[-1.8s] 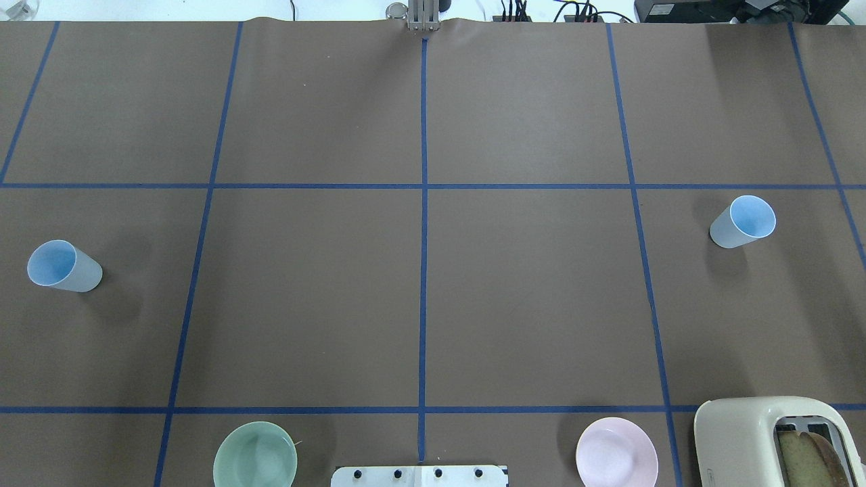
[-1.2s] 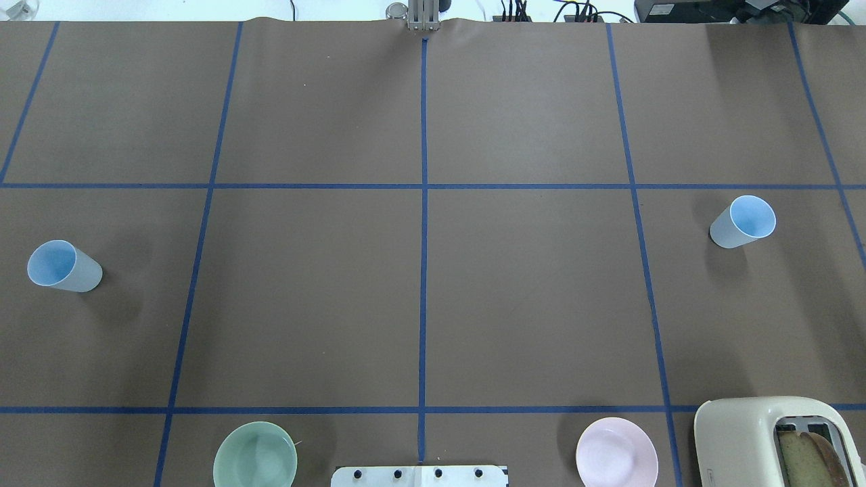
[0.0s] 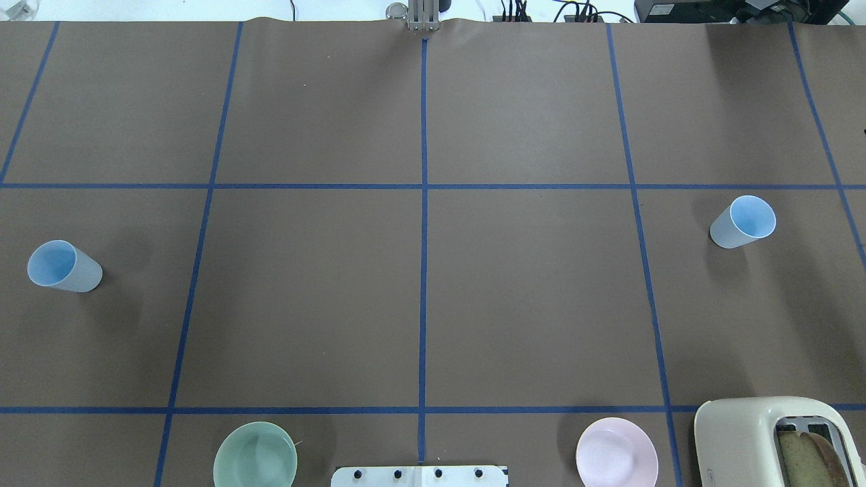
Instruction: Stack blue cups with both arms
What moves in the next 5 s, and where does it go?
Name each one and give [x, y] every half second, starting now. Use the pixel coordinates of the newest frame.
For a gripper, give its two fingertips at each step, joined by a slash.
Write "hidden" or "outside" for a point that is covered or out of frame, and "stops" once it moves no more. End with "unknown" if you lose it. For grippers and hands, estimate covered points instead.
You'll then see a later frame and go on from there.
light blue cup: [65, 266] [65, 266] [65, 266] [65, 266] [65, 266] [68, 265] [120, 228] [225, 209] [352, 229] [429, 258] [437, 264]
robot's left gripper: outside outside outside/[2, 209] outside/[30, 254] [12, 256]/[42, 266] [37, 257]/[38, 257] [76, 231]/[77, 231] [186, 188]/[187, 188] [338, 223]/[338, 223] [412, 255]/[413, 255] [416, 258]/[417, 258]
robot's right gripper: outside [838, 141]/outside [830, 144]/outside stops

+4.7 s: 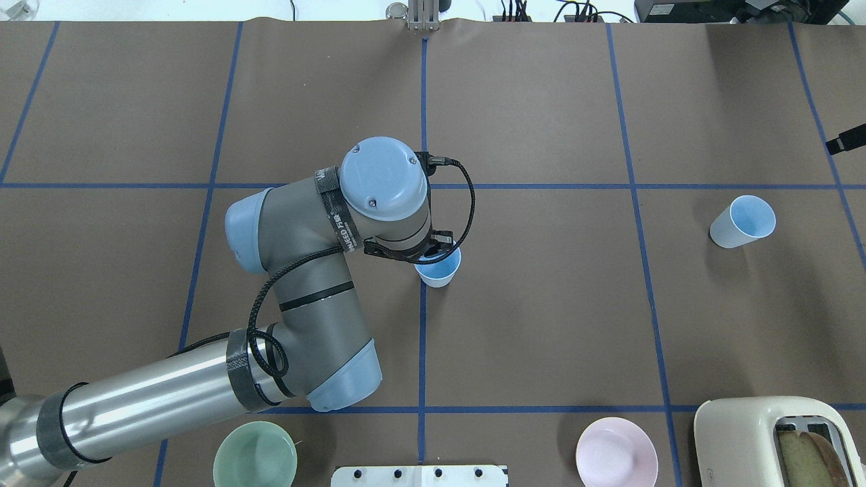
robot's left gripper: [416, 257]/[417, 257] [415, 258]/[415, 258] [410, 258]/[411, 258] [409, 256]/[410, 256] [403, 257]/[403, 257] [376, 247]/[412, 247] [237, 188]/[295, 198] outside/[49, 132] outside outside outside
robot's right gripper: [832, 148]/outside [832, 148]/outside [832, 148]/outside [832, 148]/outside [832, 147]/outside [832, 148]/outside [832, 149]/outside [835, 163]/outside [809, 182]/[853, 166] [777, 203]/[820, 187] [748, 214]/[789, 198]

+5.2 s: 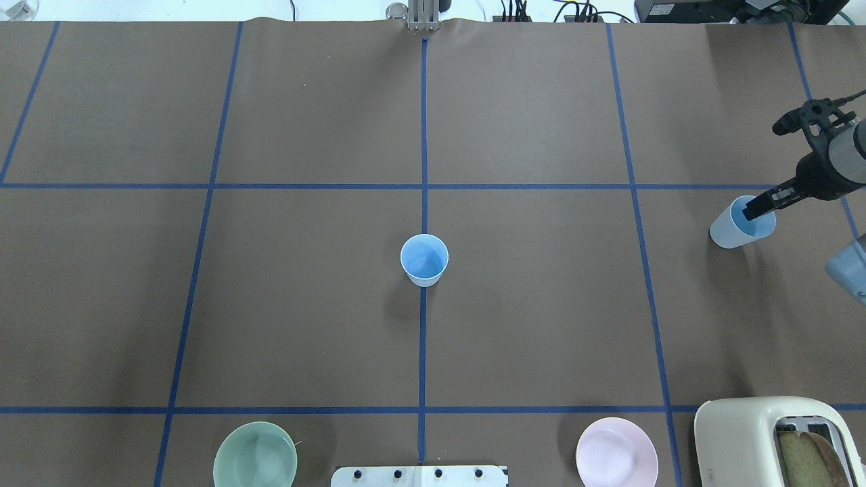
light blue cup: [743, 222] [742, 221] [713, 188] [678, 155] [582, 153] [437, 212] [418, 239] [422, 253] stops
robot's right gripper: [747, 215]/[782, 200] [759, 212]/[762, 210] [745, 194]/[746, 194] [684, 146]/[685, 145] [563, 152]/[565, 152] [462, 211]/[464, 211] [442, 235]/[444, 236] [446, 250]/[447, 250] [447, 250]/[456, 251] [433, 214]/[488, 218] [517, 113]/[577, 111]

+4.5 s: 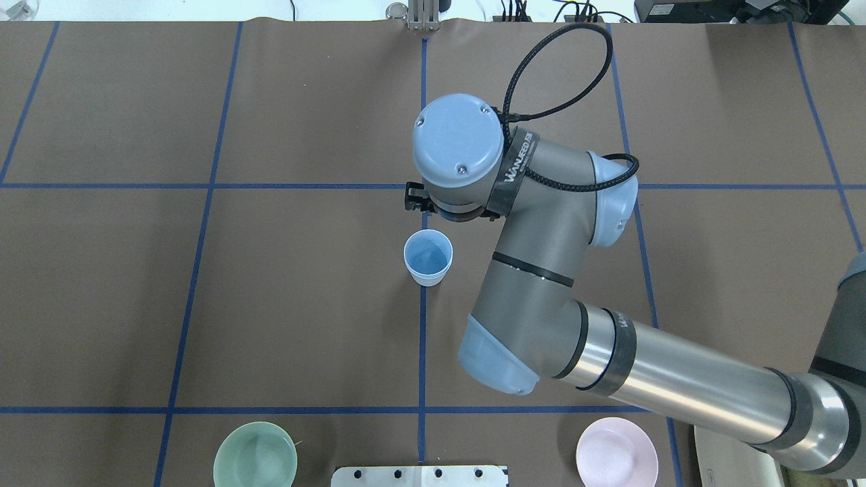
robot's right gripper: [435, 208]/[491, 212] [529, 105]/[589, 103] [739, 62]/[795, 49] outside outside outside outside outside outside outside outside

